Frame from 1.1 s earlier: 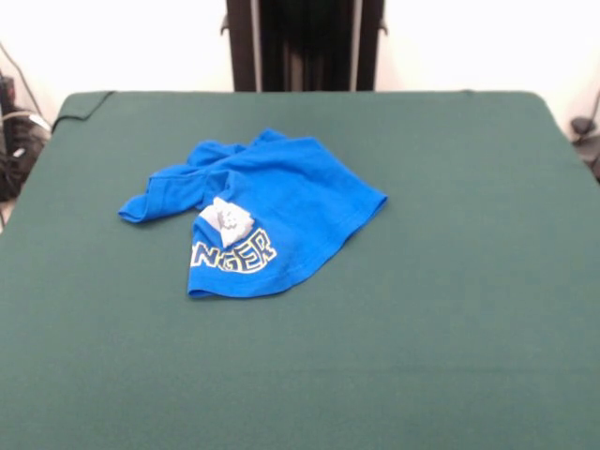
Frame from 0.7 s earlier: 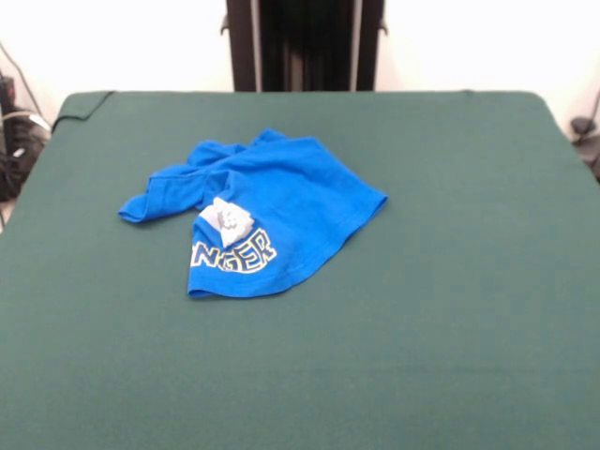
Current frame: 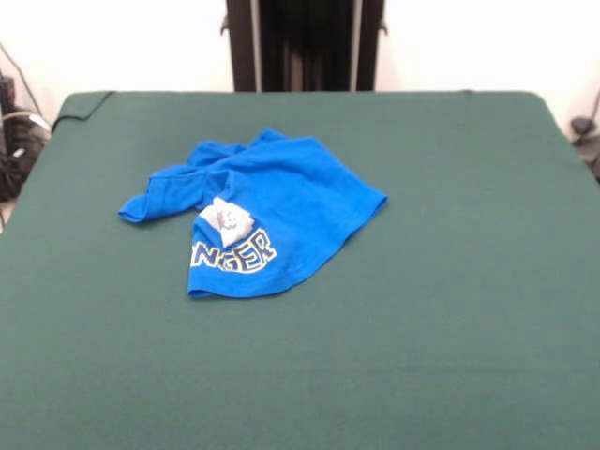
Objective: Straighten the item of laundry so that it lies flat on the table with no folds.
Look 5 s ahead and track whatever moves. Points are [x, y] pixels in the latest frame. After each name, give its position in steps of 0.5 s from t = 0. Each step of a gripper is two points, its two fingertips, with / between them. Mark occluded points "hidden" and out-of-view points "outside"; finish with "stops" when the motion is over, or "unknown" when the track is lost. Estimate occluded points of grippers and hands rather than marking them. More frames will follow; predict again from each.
gripper: outside [140, 36]/[107, 33] [180, 91]/[152, 92] [203, 105]/[177, 107] [209, 107]/[183, 109] [228, 109]/[200, 112] [242, 111]/[214, 115] [238, 126]/[209, 130] [243, 133]/[214, 137] [250, 141]/[220, 144] [252, 147]/[223, 151]

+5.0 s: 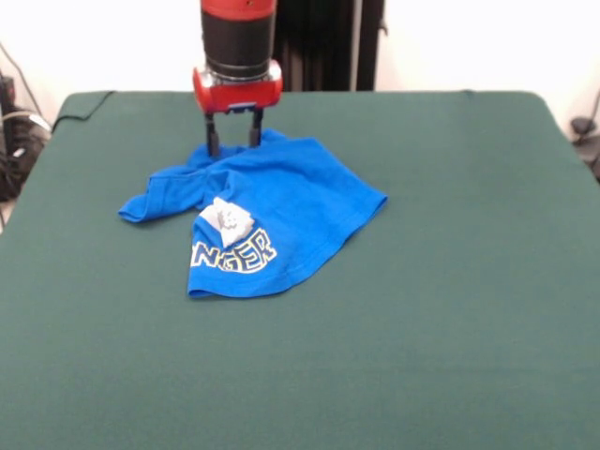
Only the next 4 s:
blue printed T-shirt: [261, 209] [262, 210] [262, 209] [262, 208] [262, 208] [263, 207] [266, 200] [277, 173] [294, 143]
gripper: [252, 147]/[223, 151] [260, 161]/[232, 165] [259, 162]/[236, 165] [254, 162]/[251, 163] [253, 162]/[251, 162] [253, 159]/[250, 159] [260, 150]/[257, 149] [288, 122]/[286, 121] [324, 88]/[321, 87]

